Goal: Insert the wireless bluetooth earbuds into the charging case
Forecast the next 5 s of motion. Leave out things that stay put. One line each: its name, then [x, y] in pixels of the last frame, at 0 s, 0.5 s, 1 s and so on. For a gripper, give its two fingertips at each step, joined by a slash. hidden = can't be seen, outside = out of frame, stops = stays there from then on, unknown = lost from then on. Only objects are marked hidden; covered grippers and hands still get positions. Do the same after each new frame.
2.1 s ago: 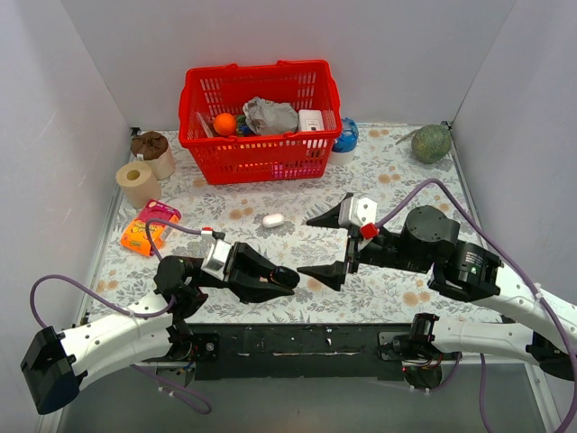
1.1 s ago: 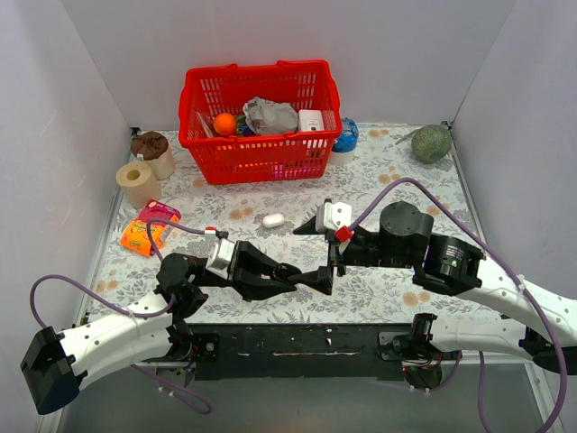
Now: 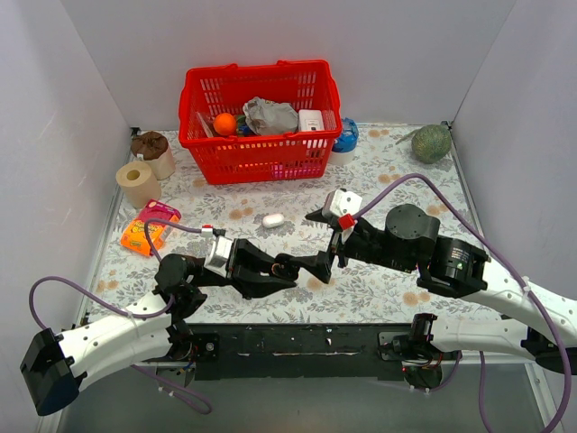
robot's left gripper: [297, 272]/[295, 284] [295, 270]/[294, 282] [290, 263]/[290, 275] [288, 261]/[288, 274] [289, 262]/[289, 274] [291, 265]/[289, 277] [292, 270]/[290, 282] stops
robot's right gripper: [291, 255]/[306, 216] [301, 246]/[319, 207] [296, 259]/[309, 219] [296, 262]/[308, 222] [294, 262]/[306, 223] [292, 261]/[303, 221] [289, 265]/[299, 225] stops

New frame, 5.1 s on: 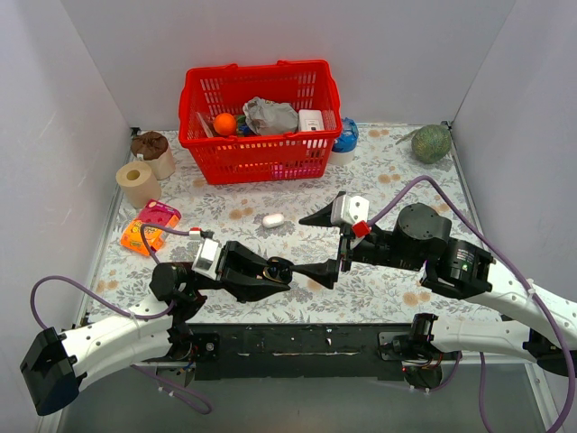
robot's right gripper: [290, 265]/[298, 223] [289, 264]/[298, 222] [286, 266]/[295, 224] [286, 265]/[295, 223] [292, 268]/[299, 224] [290, 276]/[295, 232] [286, 274]/[291, 232] [285, 271]/[292, 229] [283, 267]/[290, 223] [275, 266]/[283, 223] [271, 267]/[278, 226]

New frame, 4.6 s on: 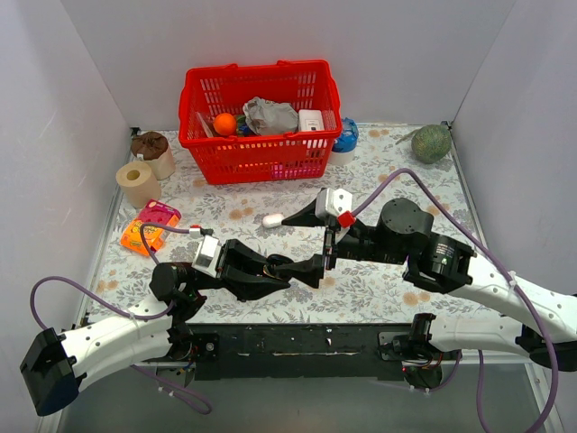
robot's right gripper: [274, 266]/[281, 223] [271, 266]/[279, 225] [276, 265]/[285, 224] [277, 255]/[289, 214] [277, 257]/[289, 217] [276, 261]/[287, 221] [272, 264]/[282, 224] [281, 255]/[293, 214] [270, 262]/[280, 221] [272, 264]/[282, 223] [278, 264]/[287, 223]

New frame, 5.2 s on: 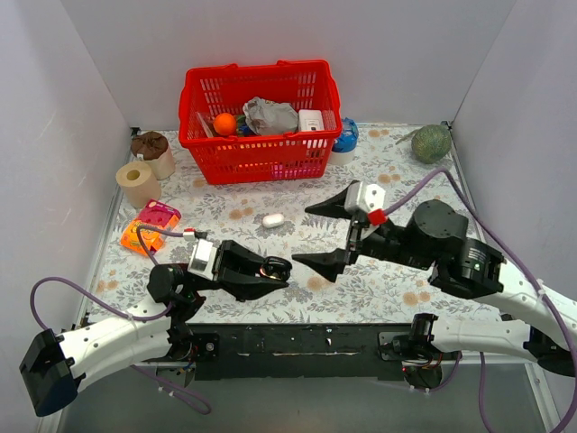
black earbud charging case: [276, 269] [277, 248] [278, 244] [277, 244] [278, 243] [280, 241] stops
robot's left gripper: [289, 269]/[287, 281] [290, 242]/[292, 255] [290, 242]/[292, 255] [291, 242]/[292, 256] [291, 242]/[293, 255] [292, 240]/[294, 253] stops
robot's right gripper: [291, 254]/[304, 211] [285, 253]/[300, 213] [291, 248]/[307, 208] [290, 246]/[307, 207] [287, 246]/[304, 206] [283, 246]/[298, 206] [278, 246]/[293, 205] [275, 241]/[291, 201] [271, 238]/[288, 199] [275, 240]/[293, 202] [288, 234]/[307, 194]

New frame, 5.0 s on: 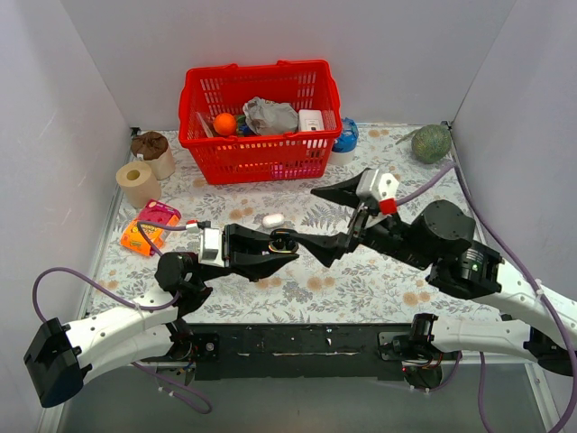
black earbud charging case: [283, 241] [283, 243] [284, 246] [283, 248] [281, 250] [286, 245] [293, 238] [287, 242] [274, 250] [273, 257] [275, 260]
robot's left gripper: [296, 241]/[297, 254] [297, 244]/[298, 257] [297, 247]/[297, 260] [293, 249]/[294, 262] [295, 247]/[295, 260] [295, 246]/[295, 258] [307, 239]/[307, 249] [315, 243]/[316, 250] [287, 250]/[288, 260] [286, 256]/[287, 268] [288, 257]/[289, 269]
robot's right gripper: [291, 231]/[310, 191] [281, 220]/[305, 184] [281, 219]/[305, 184] [280, 239]/[297, 200] [279, 227]/[300, 189] [276, 233]/[294, 197] [287, 222]/[309, 187] [302, 222]/[328, 187] [298, 235]/[324, 199] [276, 274]/[287, 232] [272, 270]/[286, 230]

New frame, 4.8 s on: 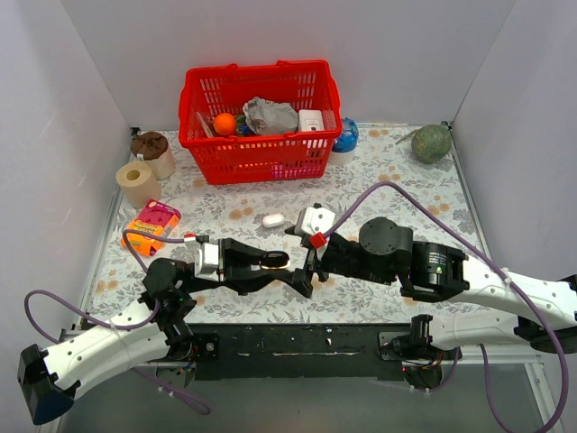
black earbud charging case: [275, 260] [276, 260] [275, 257] [273, 253] [274, 253] [273, 251] [271, 250] [268, 253] [265, 256] stops
robot's left gripper: [288, 257]/[289, 269] [288, 258]/[290, 270] [287, 253]/[289, 265] [285, 250]/[287, 262] [286, 252]/[288, 264] [285, 252]/[287, 263] [284, 250]/[286, 262] [280, 249]/[282, 260] [281, 252]/[283, 267] [277, 253]/[279, 268] [279, 247]/[281, 261]
robot's right gripper: [271, 273]/[284, 233] [274, 254]/[293, 216] [274, 259]/[291, 218] [275, 253]/[295, 215] [275, 250]/[297, 214] [276, 238]/[301, 205] [291, 232]/[307, 207] [292, 248]/[304, 227] [304, 248]/[320, 224] [296, 253]/[315, 224] [300, 243]/[323, 220]

